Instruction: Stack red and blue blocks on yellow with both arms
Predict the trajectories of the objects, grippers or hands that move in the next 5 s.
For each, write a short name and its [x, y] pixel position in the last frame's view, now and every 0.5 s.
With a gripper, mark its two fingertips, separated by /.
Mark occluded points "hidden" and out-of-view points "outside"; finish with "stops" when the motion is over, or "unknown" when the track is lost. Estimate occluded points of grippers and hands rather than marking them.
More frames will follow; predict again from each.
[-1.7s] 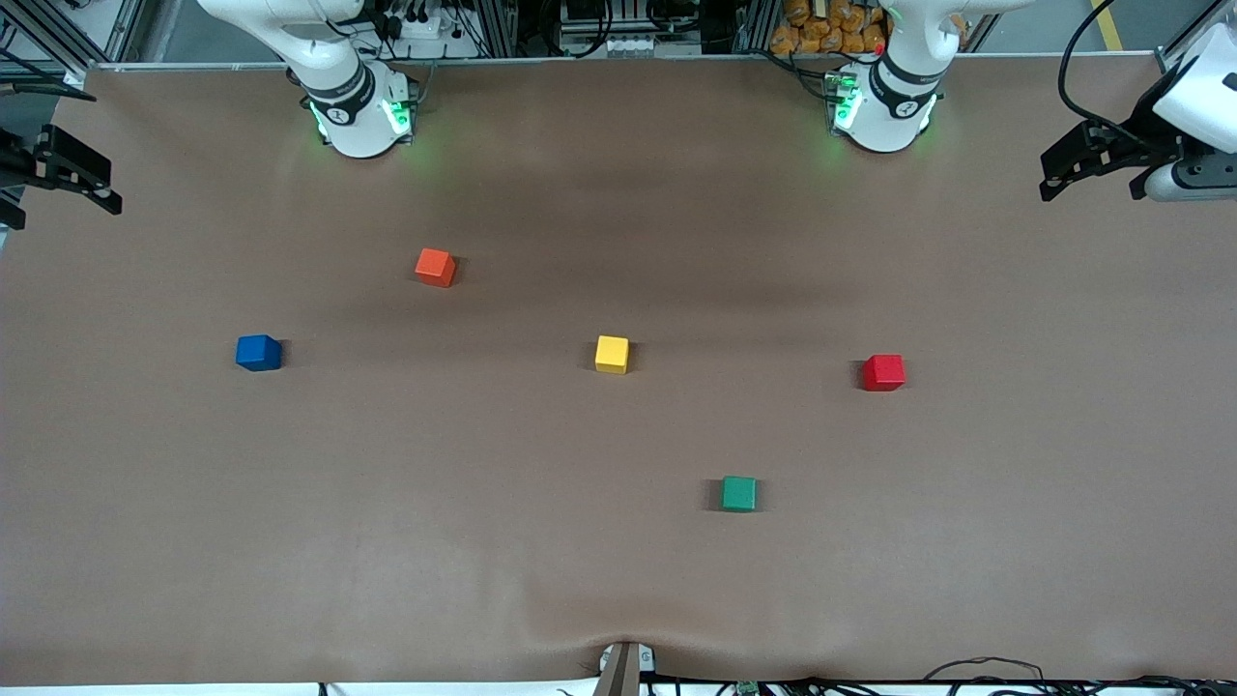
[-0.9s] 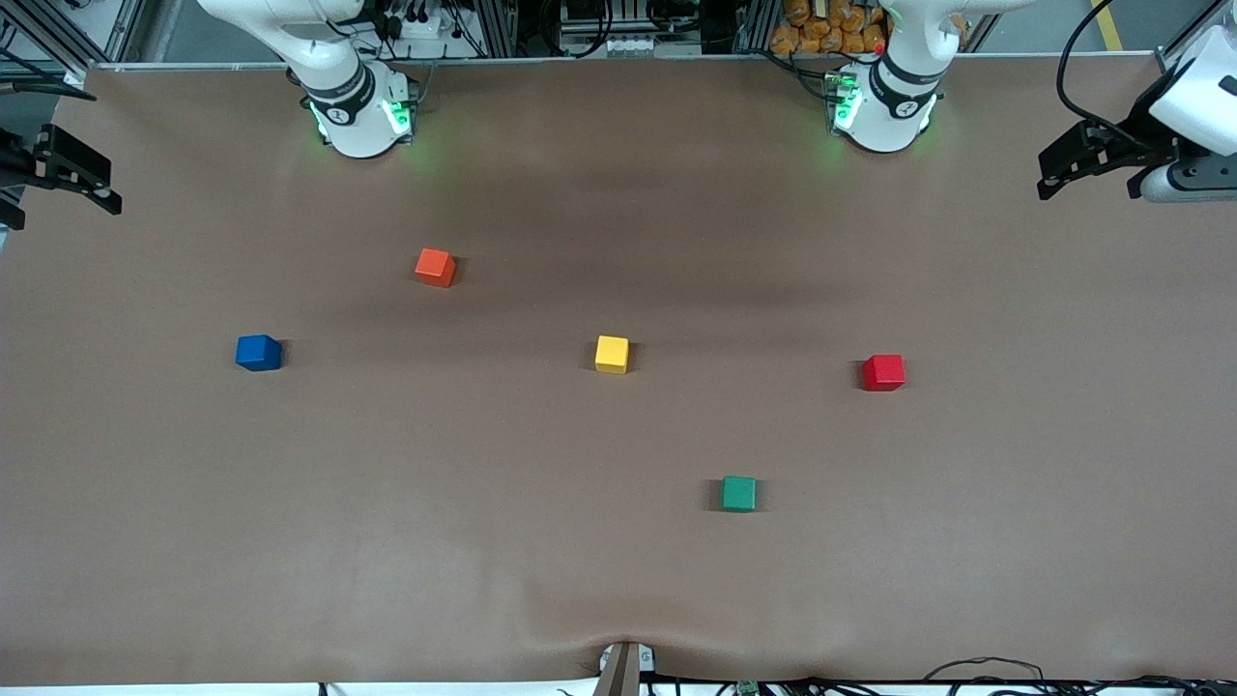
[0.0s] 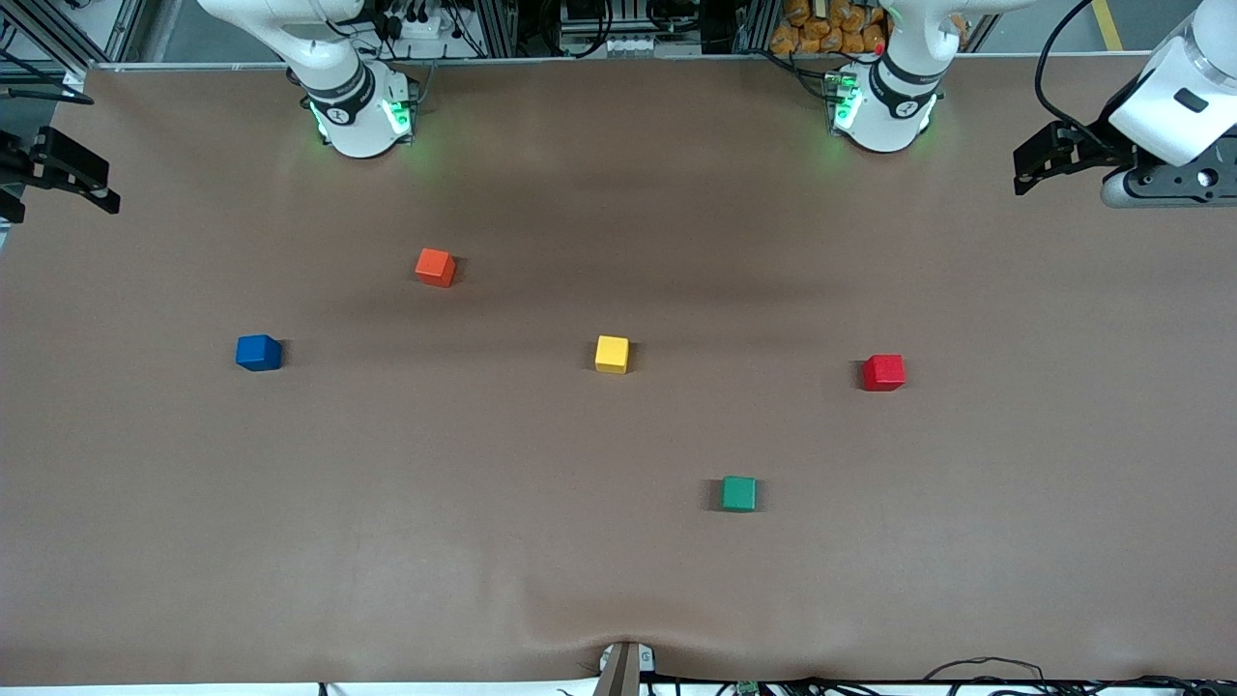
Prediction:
robot's left gripper: [1022, 193]/[1105, 191] [1018, 199]/[1100, 197] [1016, 205]/[1097, 203] [1014, 213]/[1094, 211] [1007, 220]/[1085, 218] [1007, 226]/[1084, 223] [1000, 240]/[1076, 238] [992, 259]/[1064, 257] [984, 272]/[1055, 269] [981, 279]/[1049, 276] [977, 286]/[1044, 283]

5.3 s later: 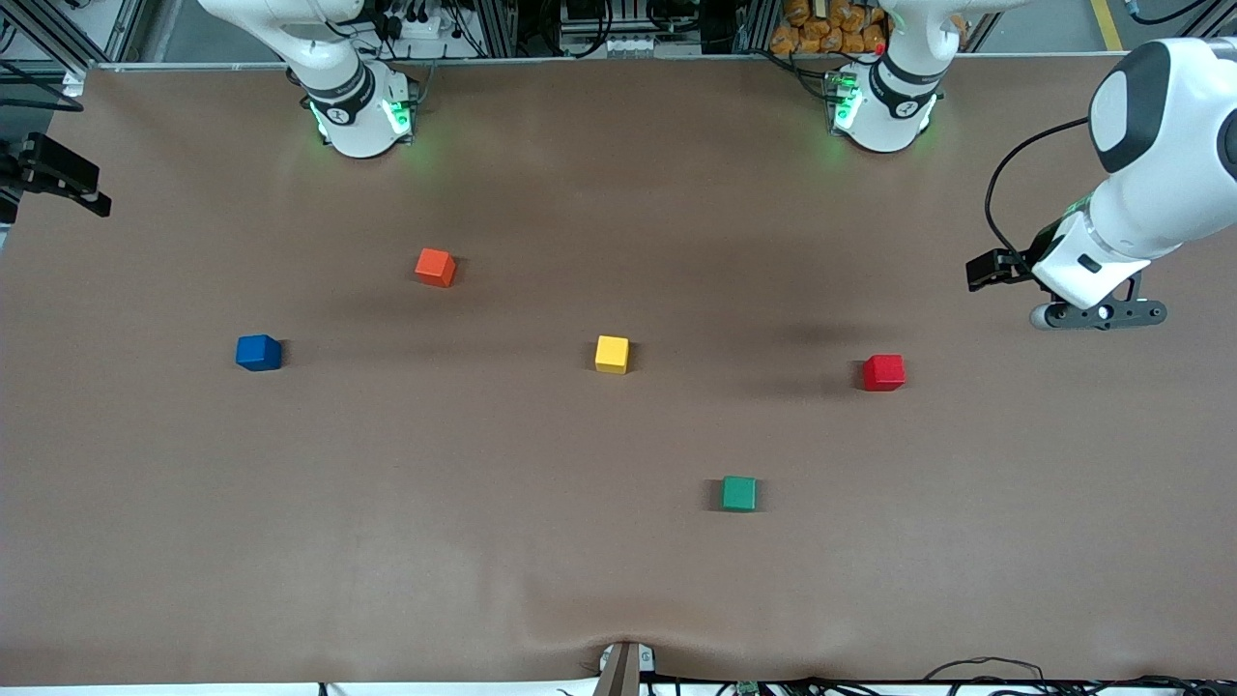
red block: [883, 371] [883, 371] [883, 371] [883, 371] [883, 371] [883, 371] [883, 371] [883, 371] [883, 371] [879, 371] [856, 367]
robot's left gripper: [976, 289]/[1042, 286] [969, 299]/[1034, 296] [963, 306]/[1027, 303] [960, 315]/[1023, 312] [933, 335]/[991, 331] [896, 350]/[951, 347] [882, 367]/[934, 364] [872, 372]/[921, 370] [870, 370]/[899, 369] [866, 369]/[896, 368] [840, 362]/[871, 359]

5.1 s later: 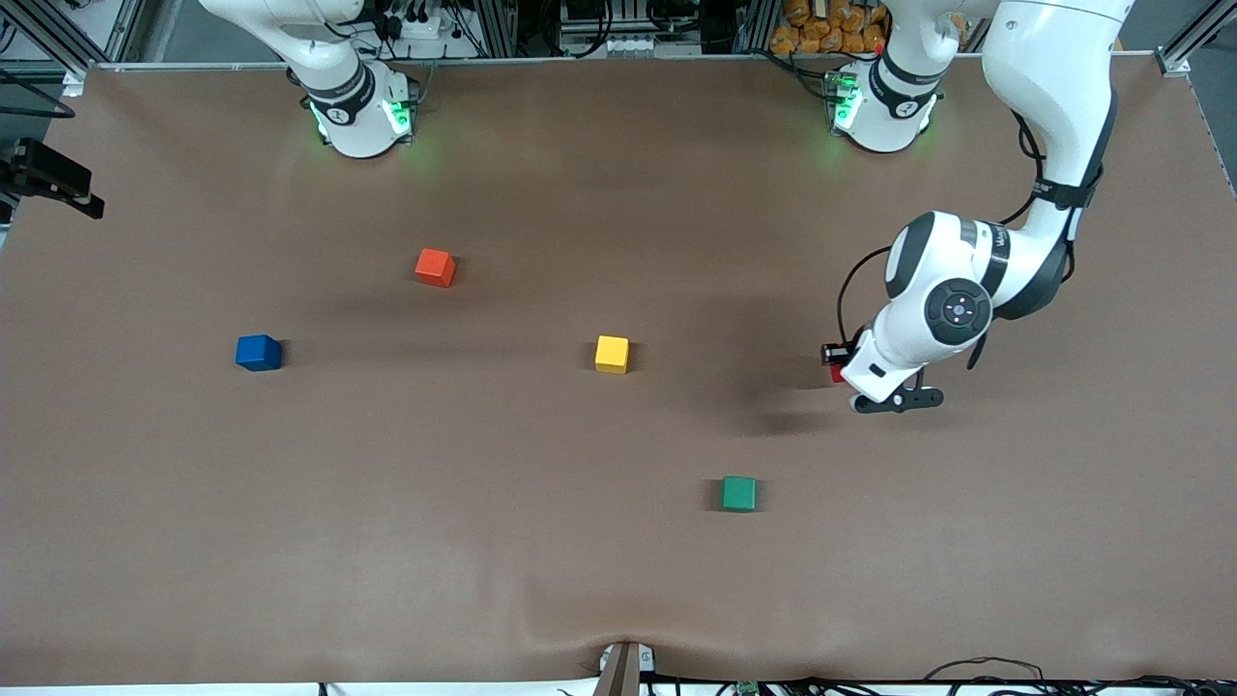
red block: [850, 365] [809, 362] hidden hidden hidden [664, 355] [646, 359] [633, 364] [619, 366] [608, 363] [607, 360]
robot's left gripper: [834, 362]/[865, 358] [793, 360]/[824, 353] [742, 354]/[772, 343] [689, 353]/[715, 336] [669, 354]/[691, 332] [656, 356]/[673, 330] [639, 366]/[650, 338] [625, 376]/[631, 346] [611, 384]/[613, 354] [597, 374]/[599, 344] [603, 372]/[605, 342]
robot's right gripper: [12, 216]/[99, 211] [12, 216]/[99, 211] [18, 221]/[104, 217] [20, 224]/[105, 219] [20, 224]/[105, 219] [21, 225]/[106, 221] [23, 229]/[107, 225] [23, 231]/[107, 227] [24, 233]/[108, 228] stops

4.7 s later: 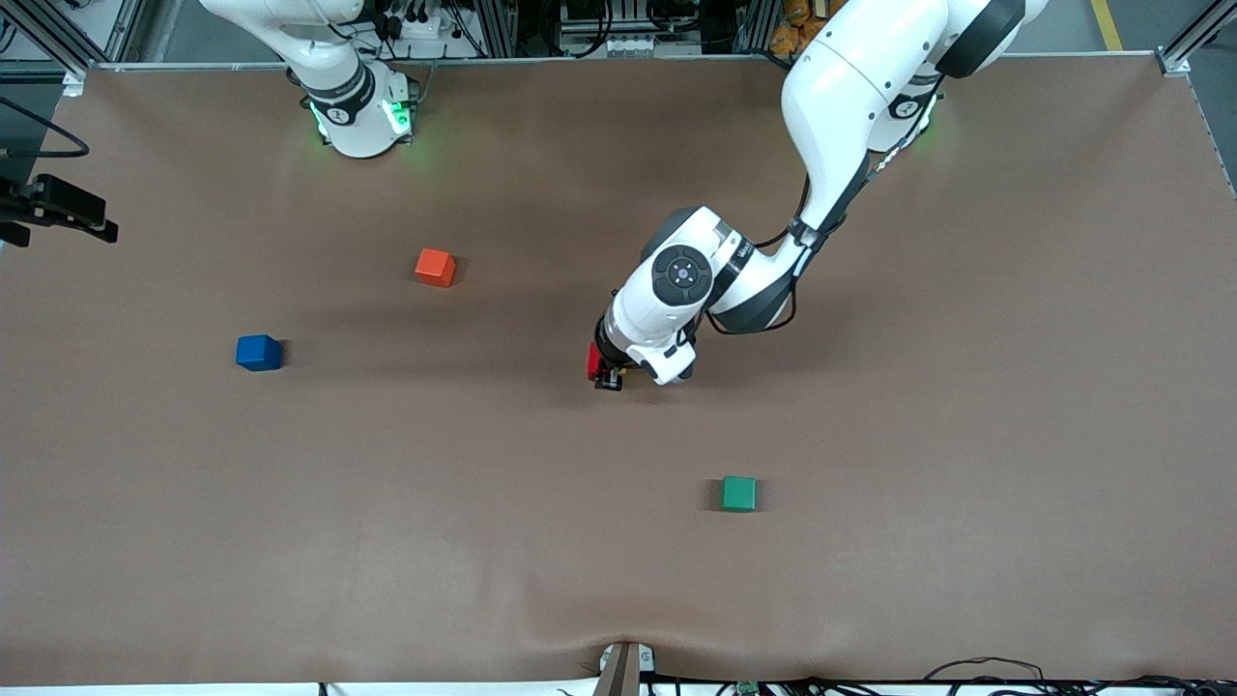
robot's left gripper: [598, 374]/[600, 344] [604, 372]/[606, 342] [609, 366]/[611, 337] [607, 363]/[610, 334] [606, 364]/[609, 327] [605, 371]/[609, 320] [630, 361]/[639, 306] [703, 373]/[722, 315] [811, 369]/[843, 313] [923, 342]/[965, 291] [1005, 300]/[1065, 266]
robot's right gripper: [31, 239]/[113, 234] [31, 239]/[113, 235] [31, 239]/[113, 235] [31, 239]/[113, 235] [34, 243]/[115, 239] [33, 244]/[113, 240] [42, 252]/[120, 249] [87, 294]/[158, 291] [106, 327]/[170, 327] [141, 354]/[198, 356] [178, 369]/[231, 367]

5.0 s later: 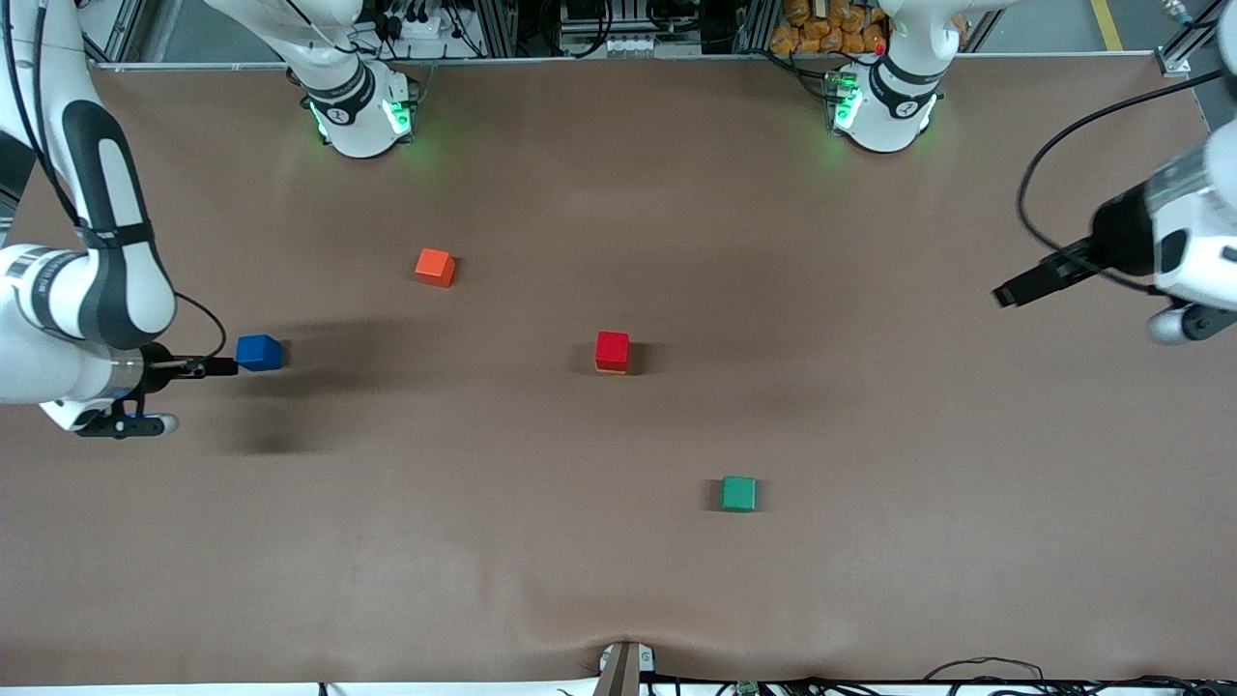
blue block: [259, 352] [259, 352] [259, 352] [258, 352] [256, 352] [255, 352] [255, 350] [241, 353] [229, 365] [257, 375] [320, 382]
robot's left gripper: [1008, 298]/[1069, 266] [1043, 272]/[1122, 258] [1038, 268]/[1120, 256] [1031, 267]/[1113, 256] [1029, 266]/[1112, 257] [1020, 238]/[1103, 229] [1031, 229]/[1114, 219] [1035, 227]/[1119, 218] [1033, 229]/[1117, 220] [1016, 240]/[1098, 232] [1014, 235]/[1096, 227]
robot's right gripper: [180, 368]/[232, 367] [200, 361]/[249, 360] [211, 360]/[260, 359] [221, 357]/[268, 356] [234, 356]/[262, 352] [233, 356]/[260, 352] [239, 356]/[266, 351] [219, 358]/[248, 352] [200, 371]/[233, 361] [227, 381]/[260, 374] [292, 387]/[327, 382]

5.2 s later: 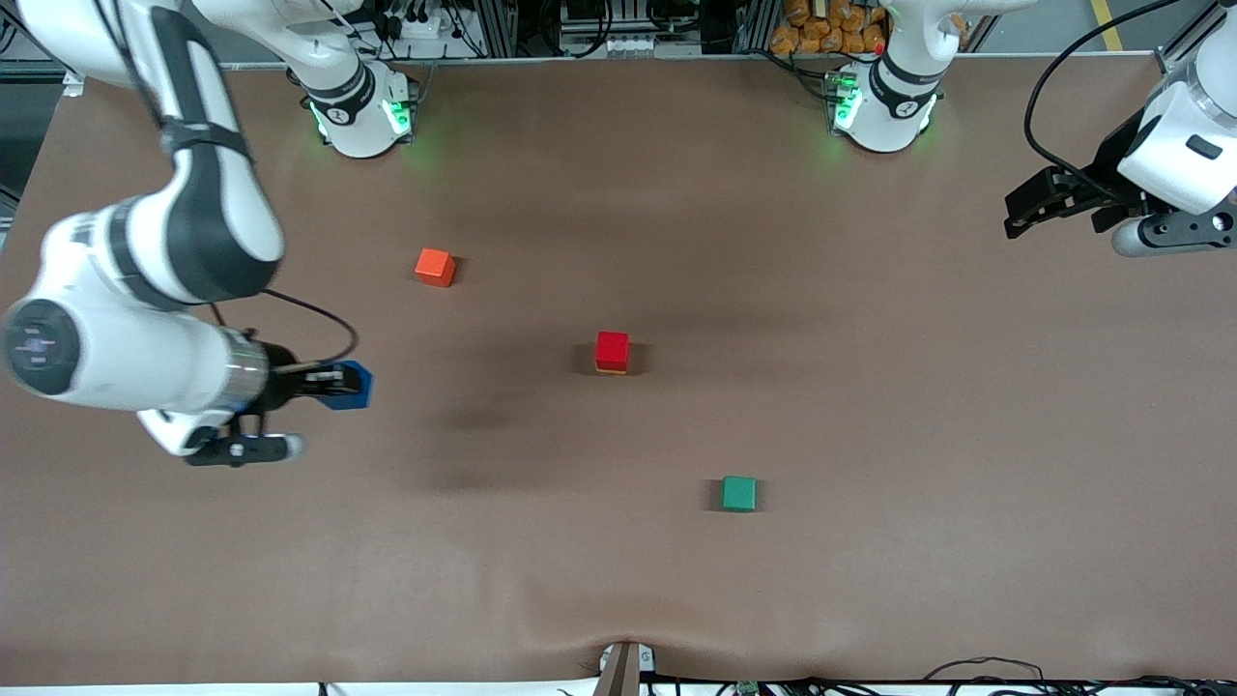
blue block: [344, 385] [439, 392] [500, 394] [533, 385] [564, 375] [592, 365] [607, 350] [607, 344] stops
robot's left gripper: [1014, 235]/[1095, 227] [1014, 235]/[1096, 227] [1012, 237]/[1092, 229] [1010, 240]/[1091, 231] [1008, 243]/[1088, 235] [1007, 244]/[1086, 236] [1001, 244]/[1080, 236] [997, 245]/[1075, 238] stops
robot's right gripper: [322, 389]/[357, 386] [419, 396]/[455, 395] [483, 396]/[518, 397] [517, 384]/[551, 384] [560, 377]/[594, 377] [574, 364]/[607, 364] [590, 349]/[622, 350] [589, 345]/[621, 346] [589, 345]/[621, 346] [592, 343]/[624, 344] [580, 342]/[634, 344]

